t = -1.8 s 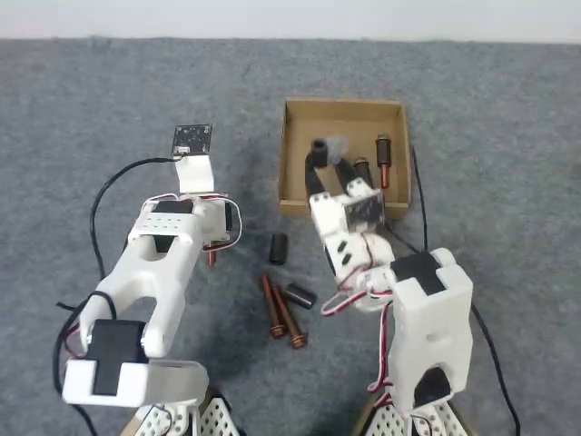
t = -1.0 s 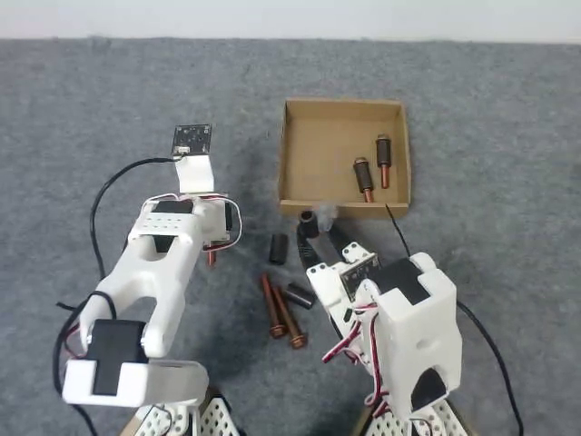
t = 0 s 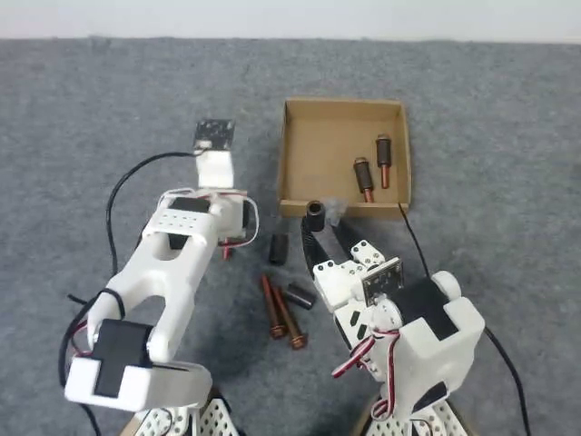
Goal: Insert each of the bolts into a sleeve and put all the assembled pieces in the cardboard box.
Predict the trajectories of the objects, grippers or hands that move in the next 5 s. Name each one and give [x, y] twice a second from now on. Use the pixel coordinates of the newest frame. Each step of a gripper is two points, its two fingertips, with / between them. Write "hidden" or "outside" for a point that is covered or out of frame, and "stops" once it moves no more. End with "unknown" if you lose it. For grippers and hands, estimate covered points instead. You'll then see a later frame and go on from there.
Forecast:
black sleeve: [315, 216] [313, 221] stops
copper bolt: [228, 229] [246, 182] [269, 143] [280, 156] [294, 178] [297, 181] [299, 183] [301, 186] [302, 190] [304, 193] [305, 196]
left gripper: [223, 214]/[234, 215] [241, 168]/[253, 170] [263, 129]/[277, 132] [273, 143]/[288, 146] [287, 164]/[302, 168] [289, 167]/[305, 171] [292, 170]/[307, 174] [294, 173]/[309, 177] [295, 177]/[310, 181] [297, 180]/[312, 183] [298, 183]/[314, 187]
right gripper: [305, 220]/[329, 213] [303, 224]/[326, 217] [301, 227]/[324, 221] [302, 227]/[324, 221] [302, 227]/[324, 221] [301, 228]/[323, 221] [300, 229]/[322, 222] [299, 230]/[320, 223] [300, 229]/[322, 222] stops

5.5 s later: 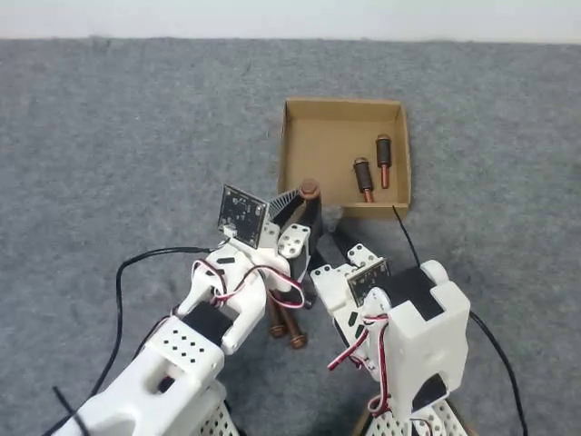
black sleeve: [312, 224] [312, 224] [312, 224] [312, 225] [312, 225] [312, 225] [314, 226] [320, 223] [320, 223] [335, 214] [363, 173]
copper bolt: [309, 204] [308, 216] [308, 221] [309, 222] [311, 222] [312, 222] [315, 226] [320, 223] [320, 223] [335, 214] [363, 173]
left gripper: [301, 193]/[317, 197] [300, 205]/[315, 210] [299, 210]/[314, 215] [300, 211]/[322, 218] [302, 212]/[331, 221] [303, 213]/[340, 224] [293, 211]/[332, 223] [252, 193]/[290, 196] [197, 201]/[205, 202] [173, 226]/[179, 227] [171, 232]/[178, 232]
right gripper: [304, 227]/[327, 221] [304, 227]/[326, 221] [304, 227]/[326, 221] [304, 227]/[326, 221] [305, 227]/[326, 221] [305, 227]/[327, 221] [306, 227]/[329, 220] [310, 226]/[333, 220] [310, 226]/[333, 220] [325, 216]/[348, 210] [352, 174]/[377, 170]

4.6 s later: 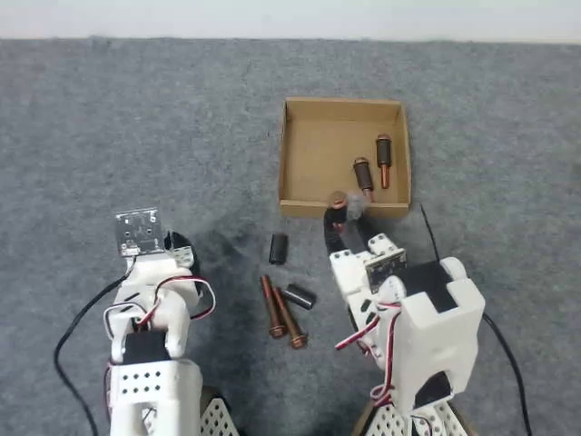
black sleeve: [338, 212] [369, 164] [371, 128] [357, 110] [339, 113] hidden hidden hidden [348, 163] stops
copper bolt: [338, 212] [369, 164] [373, 130] [358, 115] [343, 137] [348, 165] [349, 170] stops
right gripper: [329, 213]/[351, 208] [358, 164]/[383, 160] [360, 131]/[385, 127] [347, 116]/[370, 111] [334, 138]/[354, 133] [338, 165]/[358, 160] [338, 165]/[360, 159] [342, 170]/[366, 164] [344, 220]/[368, 212] [327, 273]/[347, 261] [301, 300]/[317, 283]

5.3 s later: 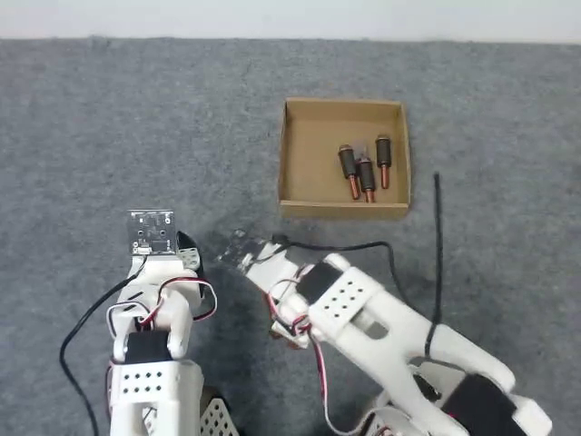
left gripper: [172, 232]/[180, 232] [172, 232]/[180, 232] [172, 232]/[180, 232] [172, 232]/[180, 232] [172, 232]/[180, 232] [172, 232]/[180, 232] [173, 234]/[181, 234] [179, 240]/[188, 239] [204, 248]/[219, 247] [229, 255]/[251, 254] [247, 265]/[270, 263]
right gripper: [287, 307]/[300, 286] [290, 306]/[303, 285] [292, 303]/[304, 285] [294, 300]/[305, 284] [320, 288]/[333, 276] [386, 277]/[403, 273] [423, 280]/[441, 280] [429, 287]/[448, 287] stops

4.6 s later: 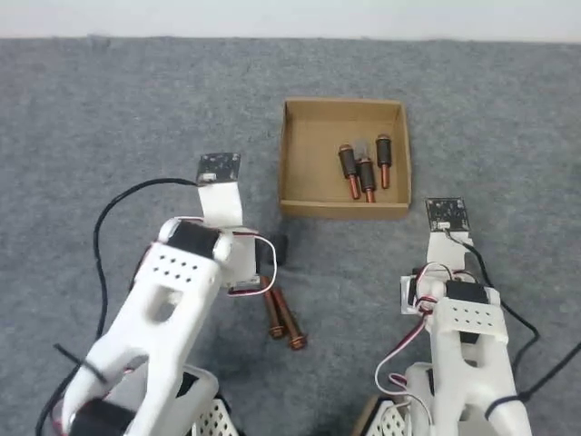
copper bolt: [272, 308] [272, 308] [272, 308] [271, 308] [261, 311] [261, 311] [246, 255] [209, 257] [194, 257] stops
left gripper: [234, 257]/[257, 255] [250, 267]/[273, 265] [253, 271]/[274, 269] [254, 279]/[273, 277] [256, 287]/[268, 287] [256, 286]/[268, 286] [235, 236]/[247, 233] [196, 237]/[207, 234] [177, 238]/[192, 234] stops

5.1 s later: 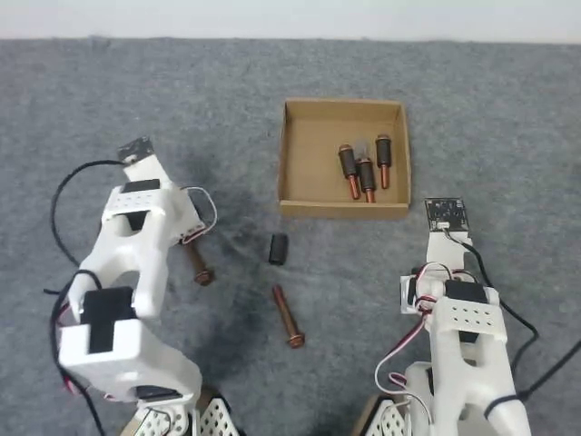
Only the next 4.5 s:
copper bolt: [193, 257] [205, 267] [245, 247] [249, 248] [252, 249] hidden [252, 249] stops
left gripper: [181, 242]/[192, 237] [202, 245]/[212, 246] [249, 230]/[259, 236] [248, 229]/[267, 235] [249, 237]/[275, 241] [253, 276]/[278, 278] [238, 273]/[261, 272] [231, 268]/[254, 265] [235, 270]/[257, 266] [238, 272]/[260, 268]

